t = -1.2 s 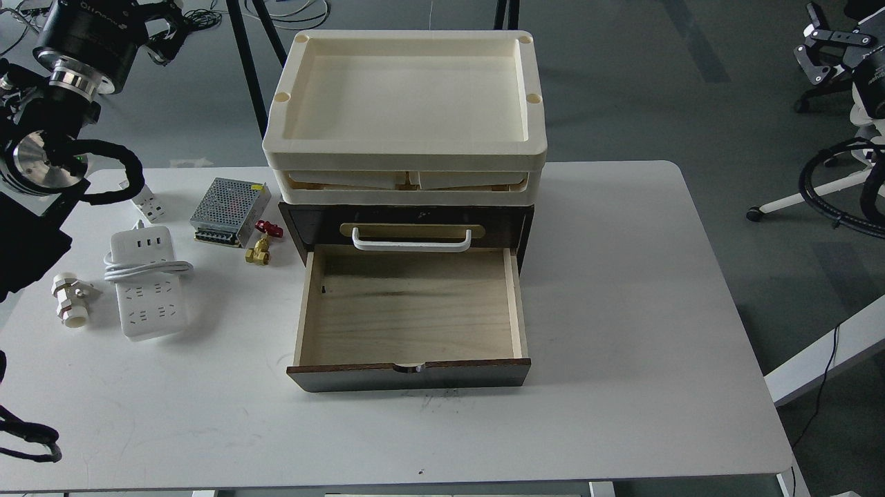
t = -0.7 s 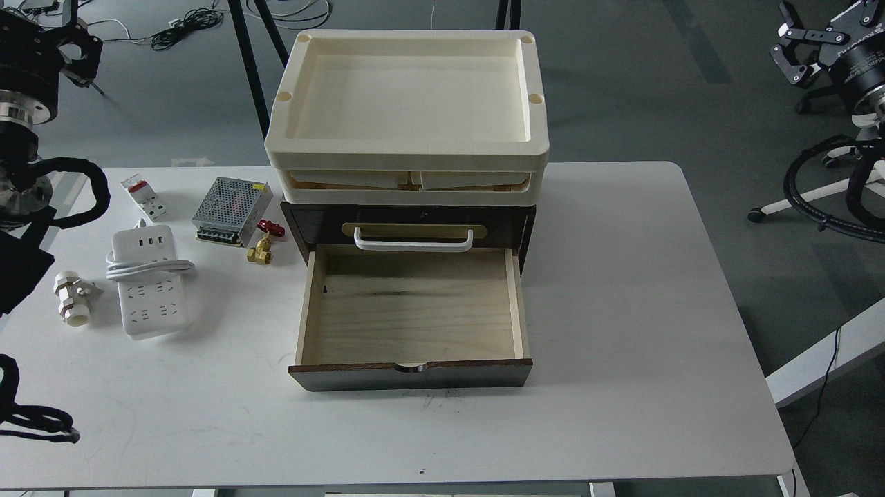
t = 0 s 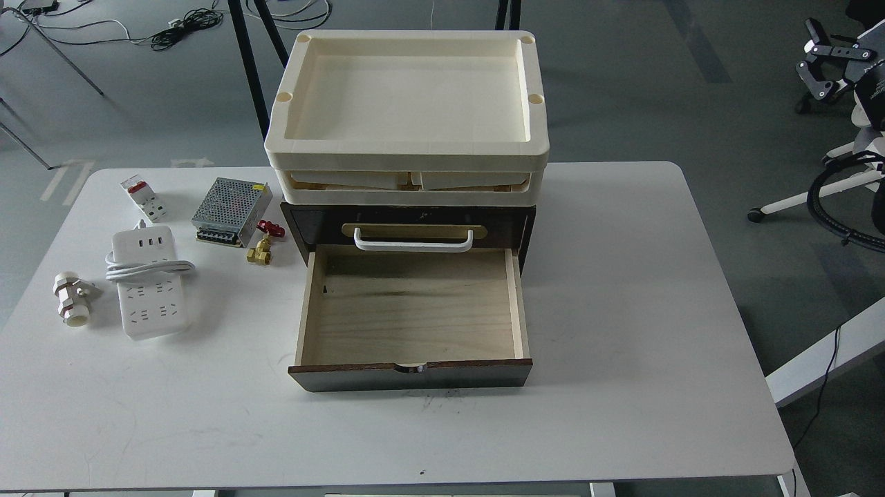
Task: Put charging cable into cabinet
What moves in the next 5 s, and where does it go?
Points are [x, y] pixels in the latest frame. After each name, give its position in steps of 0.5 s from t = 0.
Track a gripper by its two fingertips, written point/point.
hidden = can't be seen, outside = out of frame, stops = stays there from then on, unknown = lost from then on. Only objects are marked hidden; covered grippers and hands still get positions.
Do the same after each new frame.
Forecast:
white power strip with wrapped cable: [149, 282] [149, 282] [149, 282] [149, 282] [149, 282] [149, 282] [149, 282] [149, 282] [153, 277] [99, 256] [39, 233]
robot's left gripper: outside outside [114, 153]/[57, 130] [178, 237]/[133, 201] [190, 261]/[153, 227] [164, 269]/[129, 236] [173, 270]/[143, 241] [156, 271]/[134, 250] [154, 260]/[148, 254] [153, 250]/[152, 250] [19, 198]/[19, 198]
robot's right gripper: outside/[816, 18] outside/[867, 32] outside/[879, 47] outside/[876, 65] outside/[874, 75] outside/[874, 86] outside/[875, 88] outside/[875, 90] outside/[876, 93] outside/[876, 94] outside

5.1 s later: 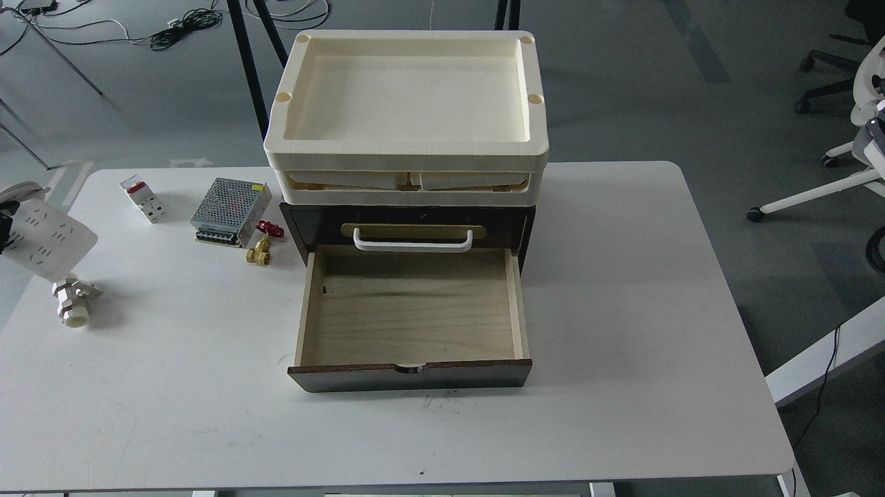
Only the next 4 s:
white power strip with wrapped cable: [25, 228] [149, 277] [323, 308] [374, 305] [383, 308] [384, 319] [384, 326] stops
robot's left gripper: outside [104, 256]/[104, 256] [302, 278]/[301, 278] [353, 280]/[352, 280] [360, 286]/[358, 286] [356, 282]/[346, 283] [358, 270]/[339, 274] [257, 173]/[253, 207] unknown

